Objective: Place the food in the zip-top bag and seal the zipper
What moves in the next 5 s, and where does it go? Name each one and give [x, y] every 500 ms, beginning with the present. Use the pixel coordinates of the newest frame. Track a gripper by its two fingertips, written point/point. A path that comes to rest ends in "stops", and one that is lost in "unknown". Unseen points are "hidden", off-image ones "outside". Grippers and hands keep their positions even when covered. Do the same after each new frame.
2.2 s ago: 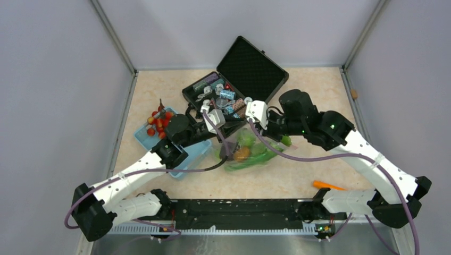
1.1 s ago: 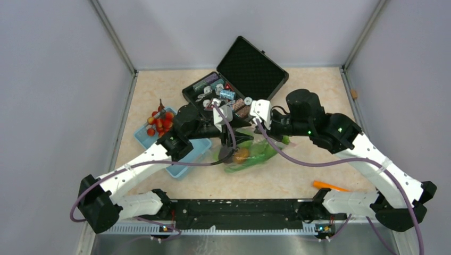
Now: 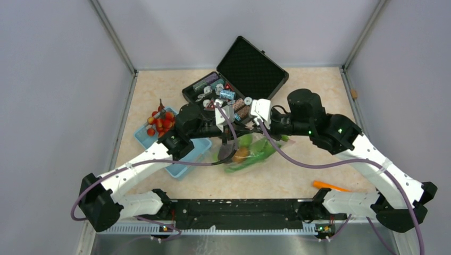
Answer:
robot's left gripper: [253, 130]/[253, 130] [249, 127]/[249, 127] [251, 122]/[253, 141] [256, 124]/[258, 138] [260, 130]/[260, 130] [256, 129]/[256, 129] [255, 126]/[255, 126] [243, 114]/[251, 134] [249, 121]/[251, 135] [255, 129]/[255, 131] [258, 129]/[258, 129]

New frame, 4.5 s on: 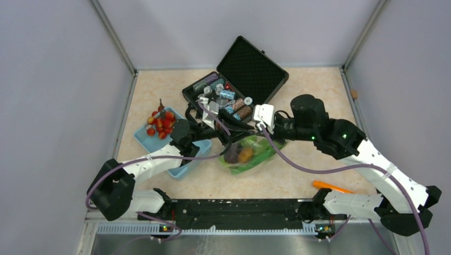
robot's left gripper: [255, 129]/[255, 132] [258, 129]/[258, 129] [261, 127]/[261, 127] [259, 126]/[259, 126] [251, 123]/[251, 123] [253, 120]/[257, 138] [261, 131]/[261, 137] [263, 132]/[263, 132] [260, 128]/[260, 128] [262, 132]/[263, 138] [266, 133]/[266, 133]
robot's right gripper: [256, 132]/[256, 131] [258, 132]/[259, 131] [261, 131]/[262, 130] [262, 129]/[262, 128] [265, 132]/[265, 131] [262, 133]/[263, 131] [262, 133]/[262, 132] [264, 133]/[264, 131] [264, 131]/[264, 130] [266, 134]/[266, 132] [266, 135]/[267, 134]

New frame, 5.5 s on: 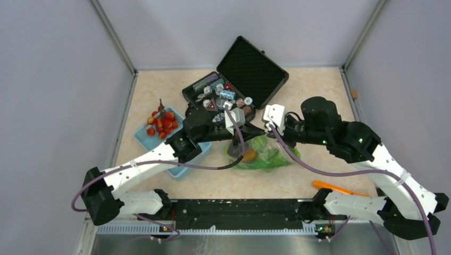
clear zip-top bag of vegetables: [261, 152] [261, 152] [261, 153] [262, 153] [261, 155] [261, 156] [261, 156] [260, 155] [257, 152] [254, 152] [252, 154]
robot's left gripper: [264, 131]/[264, 131] [261, 132]/[261, 132] [259, 121]/[261, 140] [259, 125]/[259, 144] [261, 133]/[261, 148] [263, 134]/[264, 142] [265, 141]/[265, 141] [263, 143]/[263, 143] [262, 135]/[262, 135] [262, 132]/[262, 132] [263, 131]/[265, 139]

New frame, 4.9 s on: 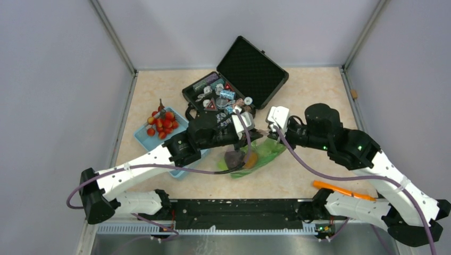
clear zip-top bag of vegetables: [251, 154] [261, 154] [261, 154] [259, 153] [255, 149] [254, 147] [239, 143] [238, 146] [236, 146] [236, 147] [240, 149]
robot's left gripper: [262, 133]/[263, 135] [270, 138]/[270, 139] [269, 139]/[269, 139] [265, 132]/[265, 132] [258, 127]/[258, 127] [244, 124]/[244, 124] [232, 120]/[232, 120] [243, 132]/[243, 132] [242, 133]/[242, 133] [239, 132]/[239, 132] [241, 124]/[247, 142]
robot's right gripper: [268, 134]/[269, 133] [271, 139]/[271, 138] [271, 139]/[272, 138] [270, 135]/[271, 134] [268, 135]/[269, 134] [269, 135]/[269, 134] [275, 141]/[275, 141] [263, 136]/[268, 122] [256, 136]/[257, 127] [257, 132]/[257, 131] [258, 134]/[258, 133]

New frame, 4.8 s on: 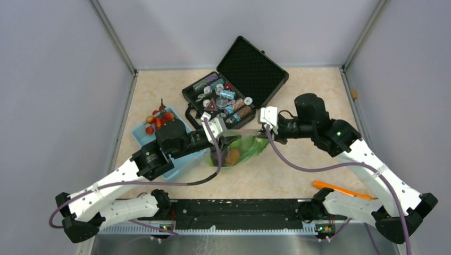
clear zip-top bag of vegetables: [237, 148] [244, 151] [247, 151] [246, 150] [244, 150] [245, 150] [239, 150] [238, 150] [244, 149] stops
robot's left gripper: [237, 126]/[241, 135] [255, 133]/[257, 143] [255, 136]/[255, 136] stops
robot's right gripper: [258, 134]/[258, 133] [259, 136]/[259, 135] [259, 137]/[260, 127] [267, 141]/[269, 130] [262, 144]/[263, 136] [268, 138]/[272, 126] [261, 149]/[262, 139] [260, 154]/[261, 145] [264, 139]/[266, 126] [256, 134]/[258, 121] [254, 133]/[254, 131]

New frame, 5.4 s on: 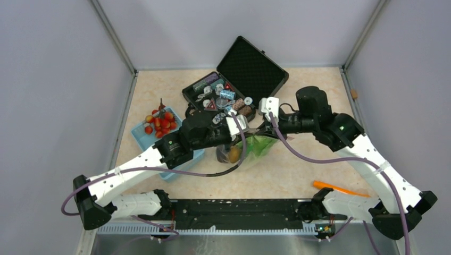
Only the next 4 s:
clear zip-top bag of vegetables: [246, 148] [244, 148] [242, 147] [239, 147] [237, 146] [237, 147] [237, 146] [237, 146] [240, 142]
robot's left gripper: [251, 133]/[251, 133] [242, 129]/[242, 129] [236, 130]/[236, 130] [233, 130]/[233, 130] [233, 130]/[233, 130] [234, 131]/[234, 131] [232, 130]/[232, 130] [232, 131]/[232, 131] [234, 123]/[234, 123]
robot's right gripper: [257, 131]/[257, 130] [261, 129]/[261, 128] [262, 132]/[263, 131] [262, 143]/[269, 122] [268, 137]/[276, 120] [258, 142]/[265, 122] [269, 133]/[280, 115] [265, 132]/[268, 124] [269, 118]/[269, 117]

